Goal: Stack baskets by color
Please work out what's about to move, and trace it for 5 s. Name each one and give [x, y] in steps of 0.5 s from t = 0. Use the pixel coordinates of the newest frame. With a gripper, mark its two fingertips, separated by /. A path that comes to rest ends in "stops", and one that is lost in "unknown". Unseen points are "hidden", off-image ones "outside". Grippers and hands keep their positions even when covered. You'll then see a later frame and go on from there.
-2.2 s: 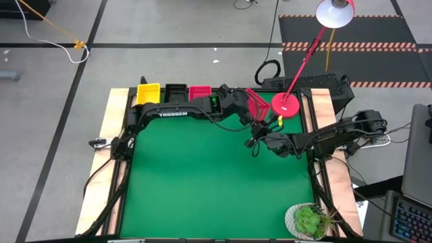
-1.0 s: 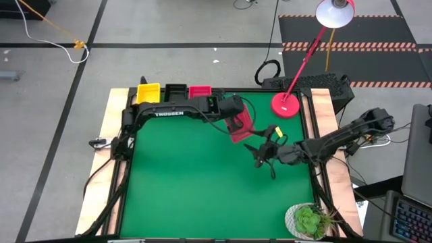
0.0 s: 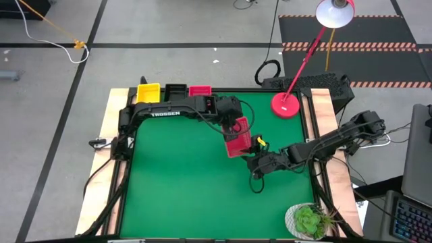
pink plastic basket: [238, 137] [238, 137] [238, 139] [237, 139] [236, 138] [226, 119] [215, 101] [205, 92] [200, 89] [200, 91] [200, 95]
robot's left gripper: [235, 121]/[235, 121] [235, 121]/[235, 122] [236, 122]/[236, 122] [236, 123]/[236, 124] [227, 113]/[231, 123] [194, 116]/[198, 123] [177, 120]/[179, 125] [177, 129]/[178, 133] stops
robot's right gripper: [241, 156]/[240, 150] [241, 154]/[241, 152] [241, 154]/[241, 151] [241, 154]/[241, 154] [239, 153]/[239, 153] [228, 136]/[228, 136] [209, 115]/[209, 115] [200, 104]/[200, 104] [202, 99]/[202, 99] [201, 104]/[201, 104] [201, 107]/[201, 107]

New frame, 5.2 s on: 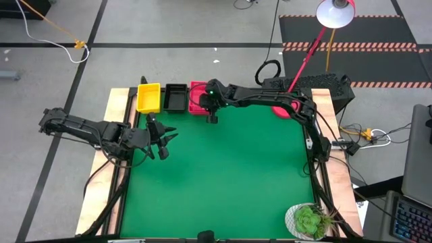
robot's left gripper: [177, 129]/[179, 134] [177, 129]/[179, 134] [177, 129]/[179, 134] [177, 129]/[179, 134] [177, 129]/[179, 134] [177, 129]/[179, 134] [179, 128]/[181, 133] [185, 128]/[186, 132] [188, 133]/[188, 133] [181, 134]/[181, 135] [178, 136]/[178, 137]
robot's right gripper: [201, 108]/[201, 107] [199, 108]/[200, 104] [199, 107]/[199, 107] [201, 108]/[201, 108] [200, 110]/[200, 110] [214, 124]/[214, 124] [230, 144]/[230, 144] [251, 147]/[251, 147] [261, 146]/[261, 146] [263, 142]/[263, 142] [264, 139]/[264, 139]

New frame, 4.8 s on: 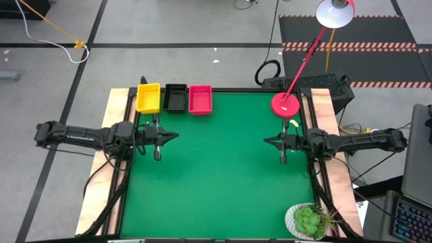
robot's left gripper: [179, 135]/[179, 135] [176, 136]/[176, 137] [175, 138]/[175, 138] [175, 137]/[175, 138] [175, 137]/[175, 138] [174, 137]/[174, 137] [175, 140]/[175, 140] [172, 144]/[172, 144] [167, 149]/[167, 149] stops

